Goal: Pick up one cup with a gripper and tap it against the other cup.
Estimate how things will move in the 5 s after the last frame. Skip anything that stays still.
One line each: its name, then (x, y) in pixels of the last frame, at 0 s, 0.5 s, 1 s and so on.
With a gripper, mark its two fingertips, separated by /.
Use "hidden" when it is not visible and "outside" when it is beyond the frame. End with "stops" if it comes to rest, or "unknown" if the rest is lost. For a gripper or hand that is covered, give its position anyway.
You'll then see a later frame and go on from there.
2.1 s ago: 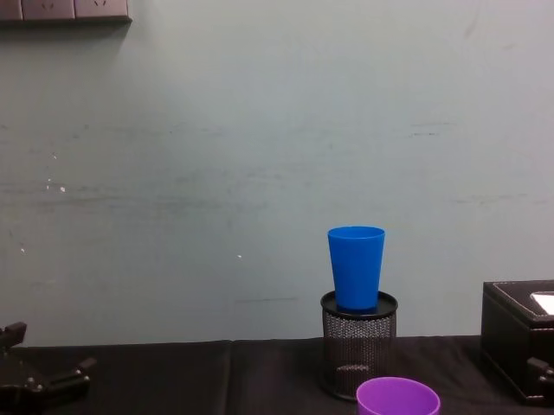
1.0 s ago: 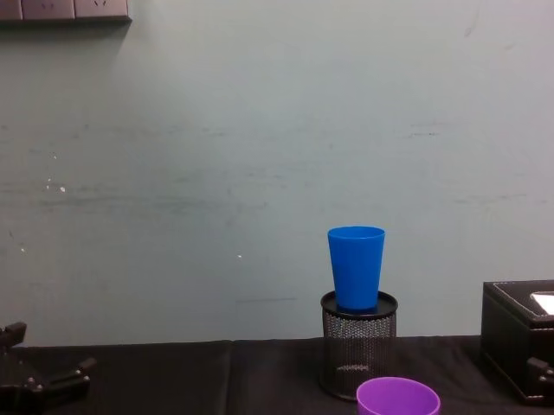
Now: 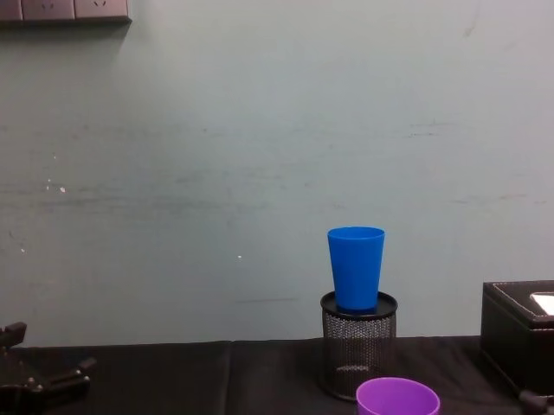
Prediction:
purple plastic cup: (396, 413) (396, 413) (396, 413) (396, 413) (396, 413) (400, 362) (404, 311) (393, 272) stops
right gripper: (489, 413)/(523, 398) (435, 413)/(482, 409) (408, 413)/(457, 401) (381, 413)/(432, 393) (355, 413)/(407, 386) (361, 348)/(412, 327) (367, 280)/(417, 268) (355, 240)/(405, 231) stops

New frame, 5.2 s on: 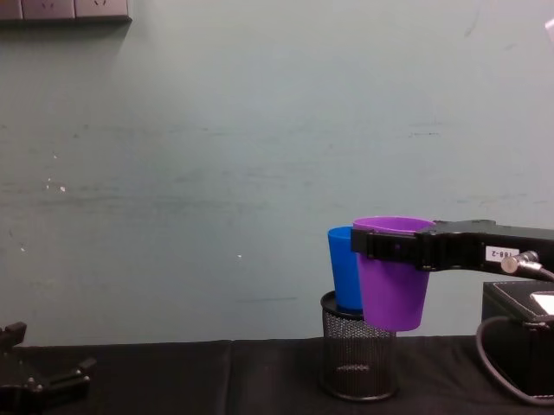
purple plastic cup: (393, 272) (393, 272) (393, 272) (393, 272) (393, 272) (383, 285) (373, 285) (370, 273) (365, 262) (364, 255) (361, 250)
right gripper: (355, 240)/(405, 231) (355, 240)/(405, 231) (355, 240)/(405, 231) (355, 241)/(405, 231) (355, 241)/(405, 231) (348, 255)/(393, 245) (340, 259)/(383, 248) (338, 250)/(380, 240) (333, 238)/(374, 229) (332, 231)/(373, 223) (330, 225)/(371, 218)

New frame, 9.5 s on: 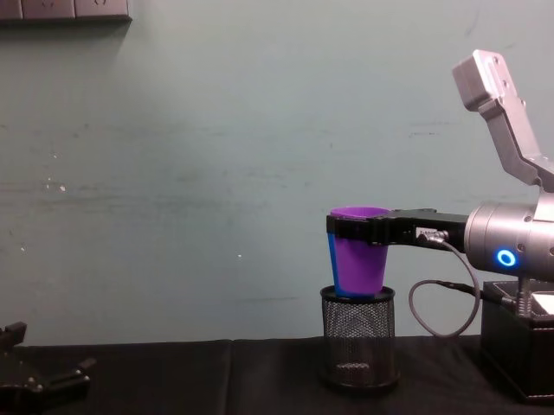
purple plastic cup: (360, 249) (360, 249) (360, 249) (360, 249) (360, 249) (360, 254) (360, 259) (359, 264) (367, 323) (375, 382) (378, 404)
right gripper: (330, 224)/(370, 217) (330, 224)/(370, 217) (330, 224)/(370, 217) (330, 224)/(370, 217) (330, 224)/(370, 217) (328, 228)/(370, 220) (327, 231)/(370, 224) (325, 235)/(370, 227) (331, 305)/(378, 287) (336, 375)/(386, 347) (338, 403)/(389, 374)

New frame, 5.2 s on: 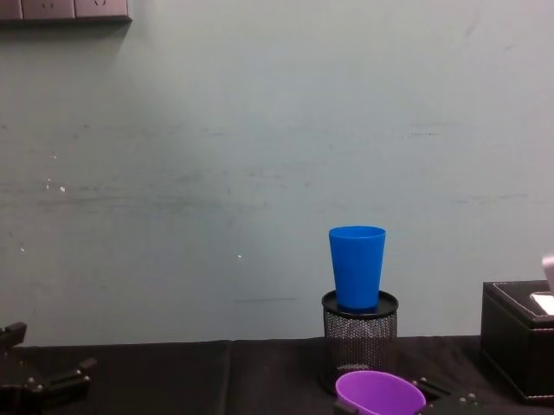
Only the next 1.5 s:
right gripper: (338, 411)/(390, 381) (334, 412)/(390, 379) (348, 377)/(410, 344) (373, 320)/(439, 295)

